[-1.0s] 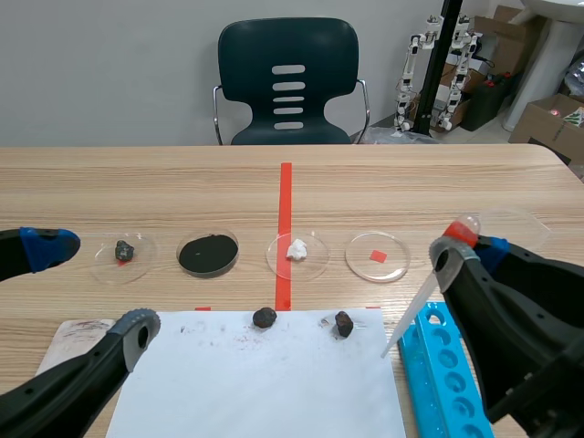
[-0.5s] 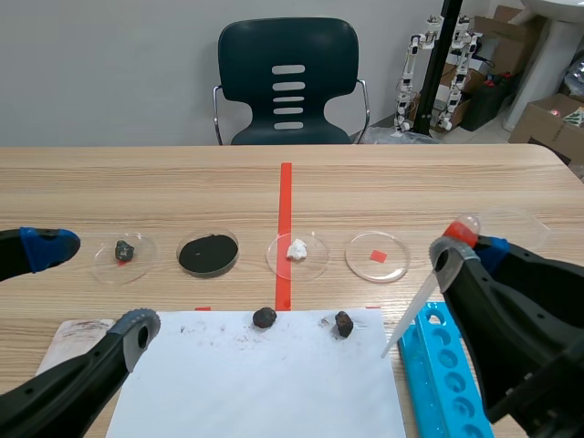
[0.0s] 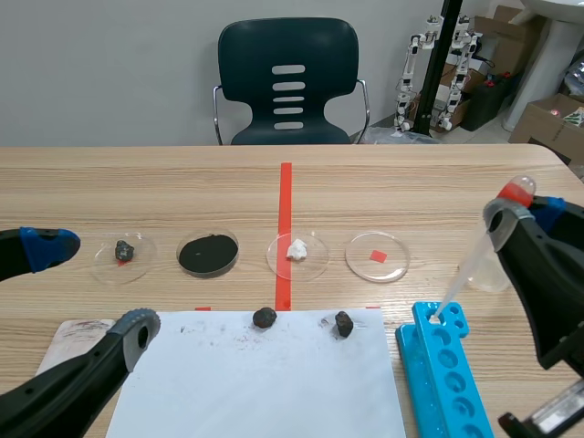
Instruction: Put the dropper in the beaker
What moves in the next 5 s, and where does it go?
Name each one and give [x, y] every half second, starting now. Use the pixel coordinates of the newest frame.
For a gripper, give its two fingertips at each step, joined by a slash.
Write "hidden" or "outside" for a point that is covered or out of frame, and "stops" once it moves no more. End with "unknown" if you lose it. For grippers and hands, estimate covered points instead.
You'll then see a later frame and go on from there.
clear plastic dropper with red band: [486, 238] [537, 198] [576, 180] [562, 144] [511, 176] [496, 209] [494, 222] [508, 220] [509, 220] [500, 219] [507, 220]
right gripper: [492, 205]/[520, 200] [539, 166]/[562, 163] [582, 137]/[582, 134] [571, 108]/[582, 105] [515, 147]/[531, 143] [499, 183]/[514, 180] [495, 197]/[510, 193] [464, 207]/[531, 188] [475, 187]/[549, 162] stops

